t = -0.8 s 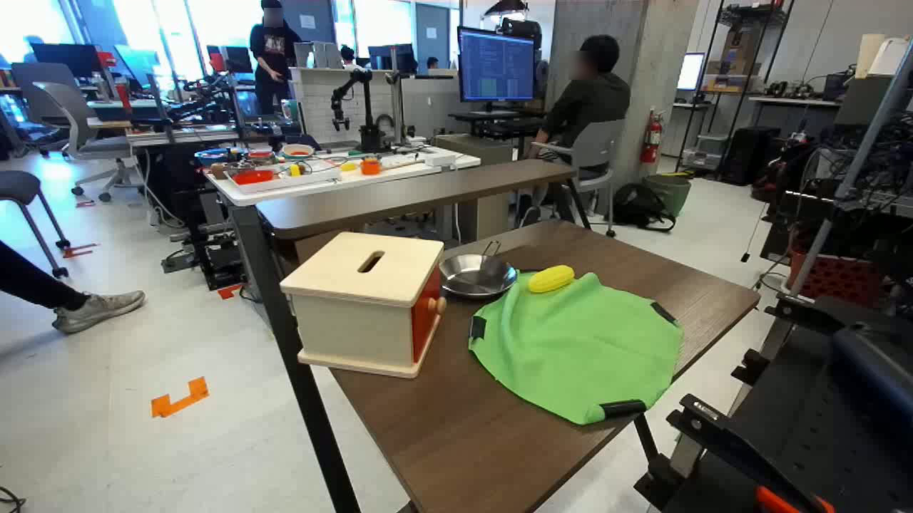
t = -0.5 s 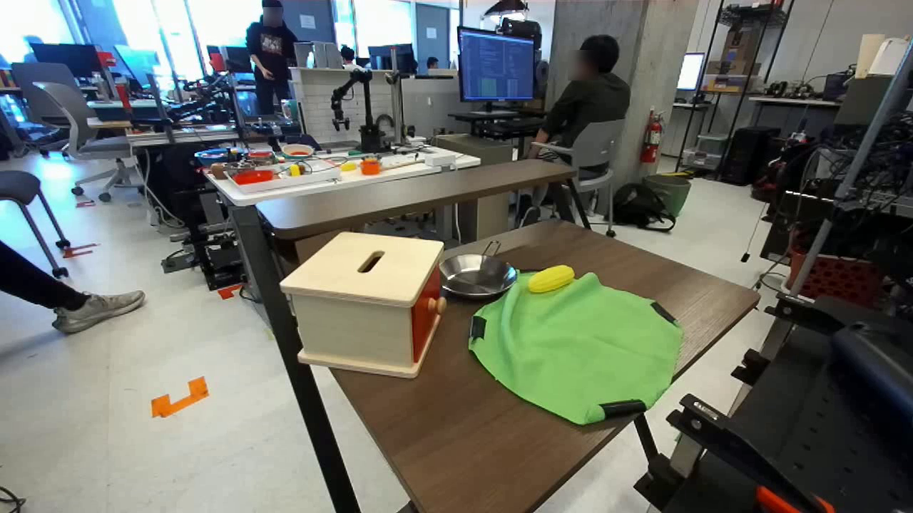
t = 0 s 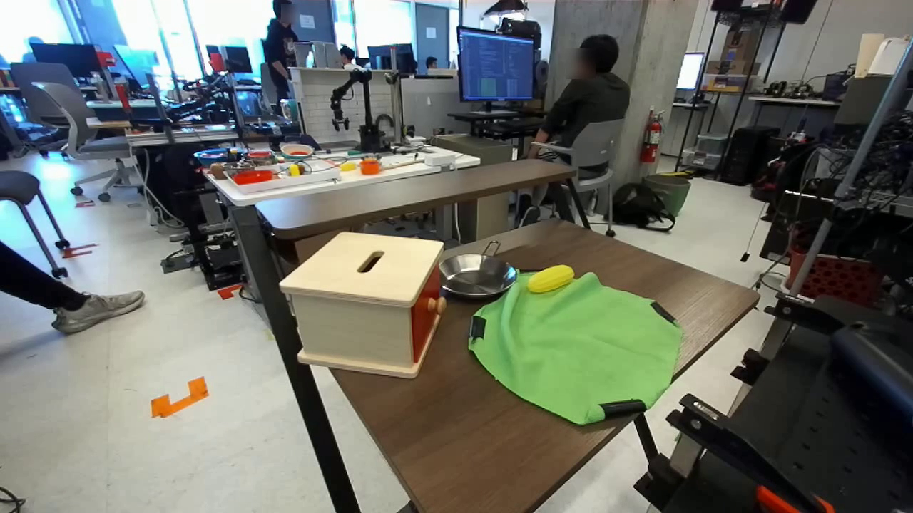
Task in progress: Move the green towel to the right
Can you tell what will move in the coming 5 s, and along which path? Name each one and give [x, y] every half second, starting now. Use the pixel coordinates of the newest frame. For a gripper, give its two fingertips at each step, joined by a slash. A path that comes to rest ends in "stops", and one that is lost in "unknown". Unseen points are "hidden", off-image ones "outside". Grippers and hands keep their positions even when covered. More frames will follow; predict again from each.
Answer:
green towel: [575, 346] [575, 346] [575, 346] [575, 346] [575, 346] [576, 345] [580, 338] [597, 324] [618, 311] [628, 303] [631, 298]
gripper: [791, 21]/[730, 13] [683, 108]/[614, 106] [625, 217]/[559, 225] [632, 266]/[571, 280] [629, 282]/[572, 297] [607, 304]/[554, 318] [608, 311]/[557, 325] [629, 303]/[578, 315] [653, 294]/[603, 302] [670, 283]/[619, 286] [678, 271]/[627, 271]

